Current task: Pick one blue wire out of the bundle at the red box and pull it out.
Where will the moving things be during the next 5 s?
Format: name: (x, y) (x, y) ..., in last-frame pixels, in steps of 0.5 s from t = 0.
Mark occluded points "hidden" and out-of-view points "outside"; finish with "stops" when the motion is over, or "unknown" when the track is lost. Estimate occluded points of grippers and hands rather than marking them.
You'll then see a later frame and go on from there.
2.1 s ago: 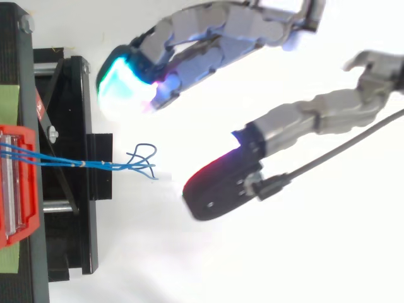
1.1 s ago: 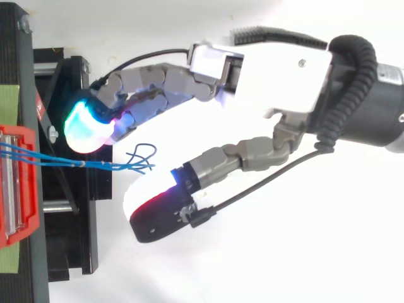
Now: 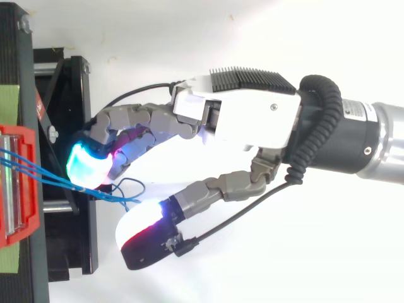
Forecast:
blue wire: (85, 188) (88, 181) (91, 174) (94, 170) (97, 179) (96, 184) (114, 183) (127, 181) (132, 179) (137, 177) (140, 175)
blue wire: (81, 189) (85, 182) (88, 175) (91, 172) (93, 181) (93, 187) (111, 189) (123, 190) (129, 189) (134, 188) (138, 186)
blue wire: (79, 189) (82, 183) (85, 176) (88, 172) (91, 182) (91, 188) (107, 190) (119, 191) (124, 191) (130, 191) (133, 189)
robot's hand: (137, 205) (134, 203) (132, 199) (128, 191) (122, 190) (125, 197) (165, 209) (197, 198) (202, 192) (221, 204) (221, 211)

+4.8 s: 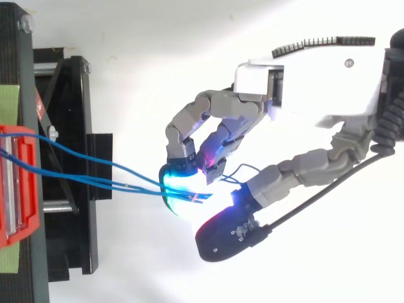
blue wire: (140, 176) (140, 172) (139, 169) (139, 162) (148, 163) (150, 161) (150, 157) (150, 153) (151, 155) (149, 152) (149, 151)
blue wire: (138, 188) (138, 183) (138, 177) (138, 173) (147, 174) (149, 170) (150, 164) (150, 159) (150, 162) (150, 158) (150, 156)
blue wire: (133, 191) (133, 188) (133, 185) (133, 180) (140, 180) (142, 179) (142, 176) (143, 174) (143, 176) (98, 185) (90, 183)
robot's hand: (220, 206) (225, 211) (223, 207) (217, 189) (218, 187) (219, 174) (214, 169) (214, 168) (217, 170) (216, 167) (208, 166)

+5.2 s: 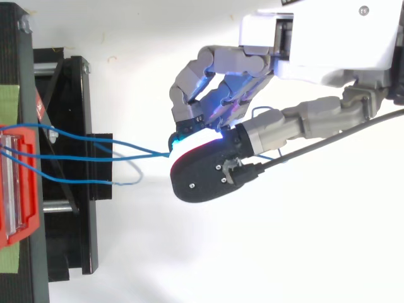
blue wire: (149, 151) (155, 155) (158, 158) (157, 165) (157, 171) (156, 172) (155, 170) (154, 167) stops
blue wire: (150, 156) (157, 160) (158, 163) (157, 171) (157, 180) (156, 180) (156, 175) (155, 171) stops
blue wire: (92, 182) (95, 184) (93, 188) (93, 189) stops
robot's hand: (208, 164) (210, 164) (212, 162) (213, 163) (213, 170) (212, 181) (212, 181) (213, 178) (216, 176) stops

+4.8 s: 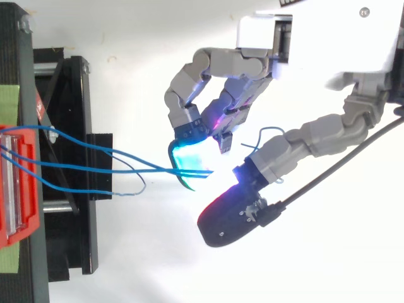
robot's hand: (219, 176) (217, 175) (218, 176) (220, 176) (220, 175) (220, 174) (222, 172) (223, 172) (220, 168) (219, 166) (216, 165)

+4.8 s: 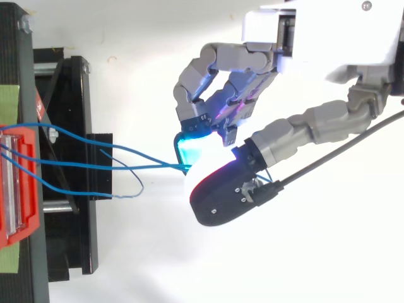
blue wire: (155, 167) (156, 166) (157, 164) (157, 160) (157, 158) (157, 162) (157, 164) stops

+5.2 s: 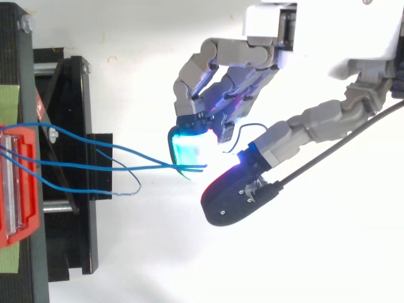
blue wire: (153, 160) (152, 160) (151, 161) (150, 162) (151, 164) (150, 171) (149, 176) (149, 179) (149, 179) (148, 180) (147, 181)
blue wire: (154, 167) (153, 168) (152, 167) (151, 167) (152, 169) (151, 178) (151, 184) (150, 188) (150, 188) (149, 190) (148, 192)
robot's hand: (217, 162) (218, 163) (217, 163) (221, 167) (224, 171) (225, 181) (224, 187) (225, 191) (234, 197) (231, 198) (224, 197)

